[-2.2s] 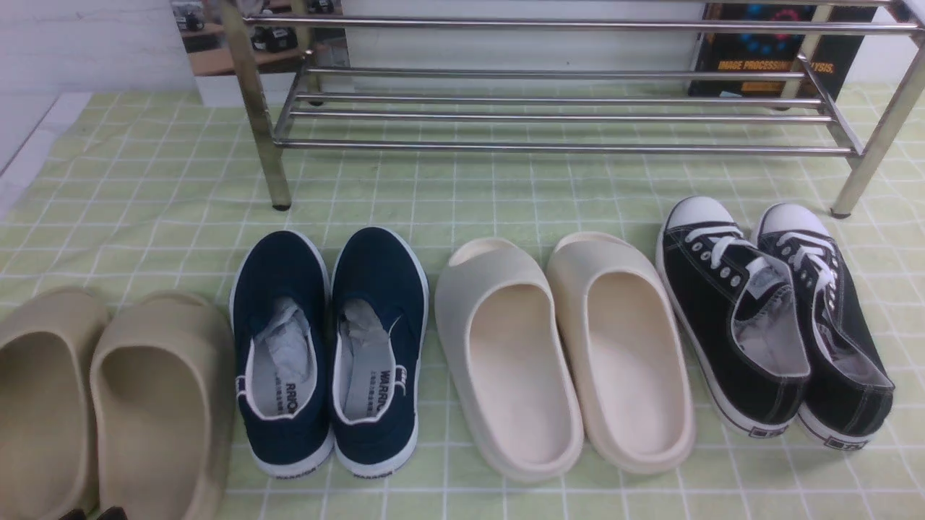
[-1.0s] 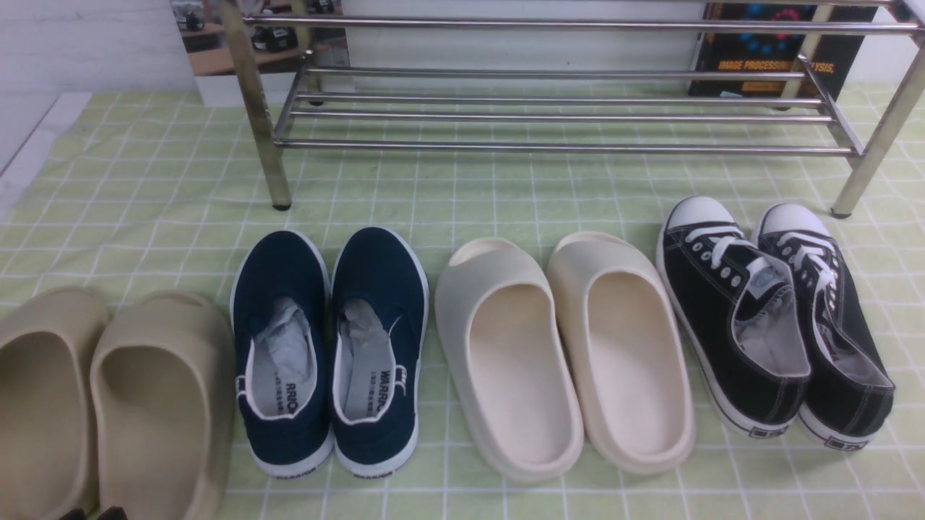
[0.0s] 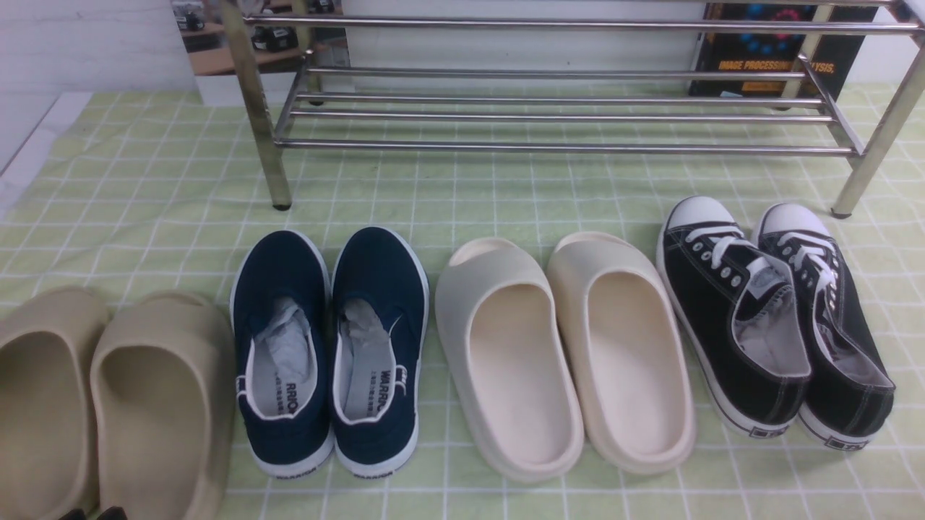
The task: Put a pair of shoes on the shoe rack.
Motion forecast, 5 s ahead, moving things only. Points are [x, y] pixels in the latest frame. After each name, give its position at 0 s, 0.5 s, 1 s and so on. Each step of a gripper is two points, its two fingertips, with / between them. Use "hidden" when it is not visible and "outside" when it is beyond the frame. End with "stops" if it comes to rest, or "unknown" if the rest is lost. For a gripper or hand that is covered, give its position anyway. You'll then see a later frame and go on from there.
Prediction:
black lace-up sneaker: [734, 315] [734, 315] [734, 315] [734, 315] [734, 315] [739, 305] [749, 241] [714, 139] [710, 125] [709, 117] [700, 113]
robot's right gripper: outside outside outside outside [739, 273]/[767, 266] [711, 348]/[737, 343] [730, 266]/[732, 266] [694, 156]/[696, 156] [676, 140]/[682, 139] [677, 121]/[703, 114] [683, 110]/[685, 110]

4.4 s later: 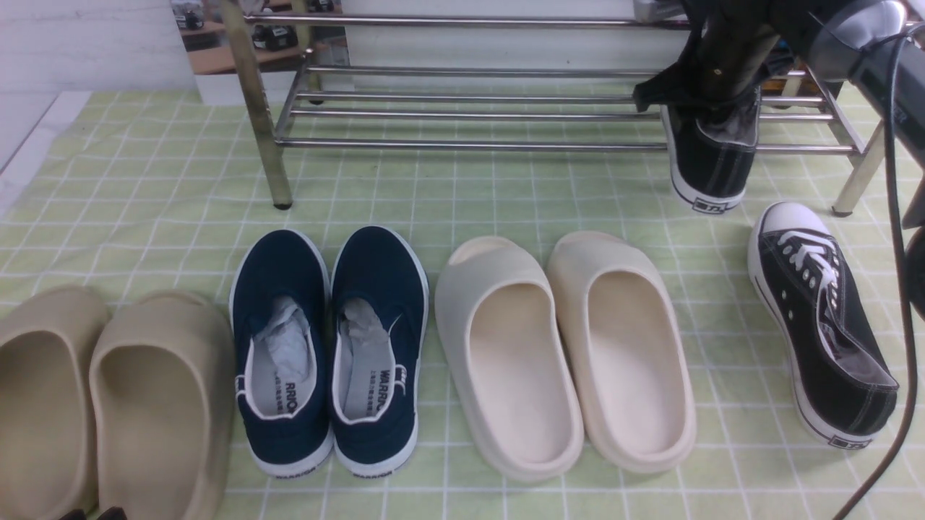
black lace-up sneaker: [711, 118] [702, 114] [692, 109] [688, 108] [686, 109] [683, 112] [682, 113] [682, 113] [685, 112] [690, 112] [694, 118]
black lace-up sneaker: [824, 325] [824, 325] [824, 325] [824, 325] [824, 325] [824, 325] [824, 325] [825, 325] [847, 276] [859, 181] [814, 127]
metal shoe rack: [569, 79] [569, 79] [569, 79] [569, 79] [569, 79] [569, 79] [569, 79] [569, 79] [572, 79] [580, 83] [588, 91]
robot's right gripper: [677, 125]/[702, 118] [685, 115]/[686, 114] [662, 91]/[685, 85] [671, 87]/[711, 78] [665, 120]/[700, 115] [674, 113]/[684, 113] [705, 79]/[771, 74] [796, 348]/[859, 342] [850, 319]/[853, 319] [785, 178]/[787, 178] [779, 133]/[781, 133]

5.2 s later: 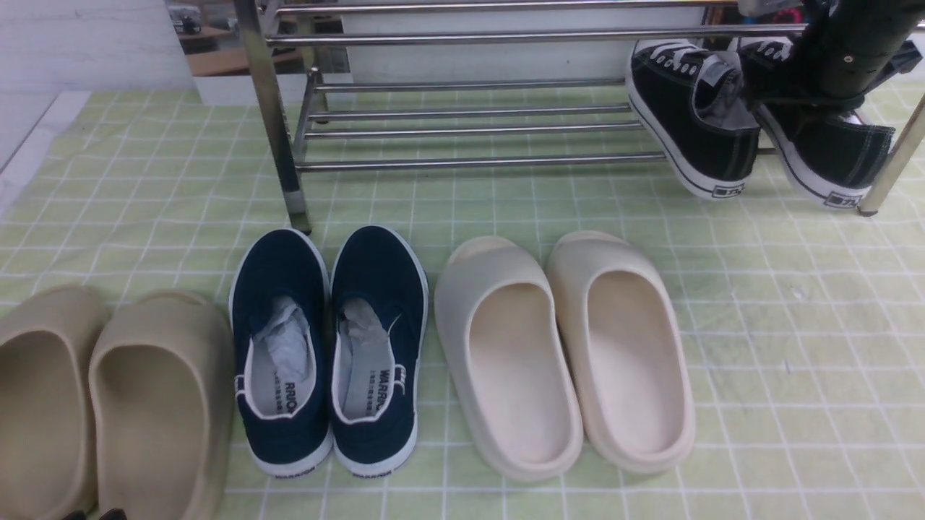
black lace-up sneaker: [814, 123] [792, 118] [781, 127] [781, 127] [781, 127] [775, 118] stops
robot's right gripper: [787, 127]/[789, 127] [768, 125]/[772, 124] [752, 113]/[812, 101] outside [824, 216]/[825, 216] [805, 183]/[806, 183] [803, 187]/[839, 189] outside outside outside outside

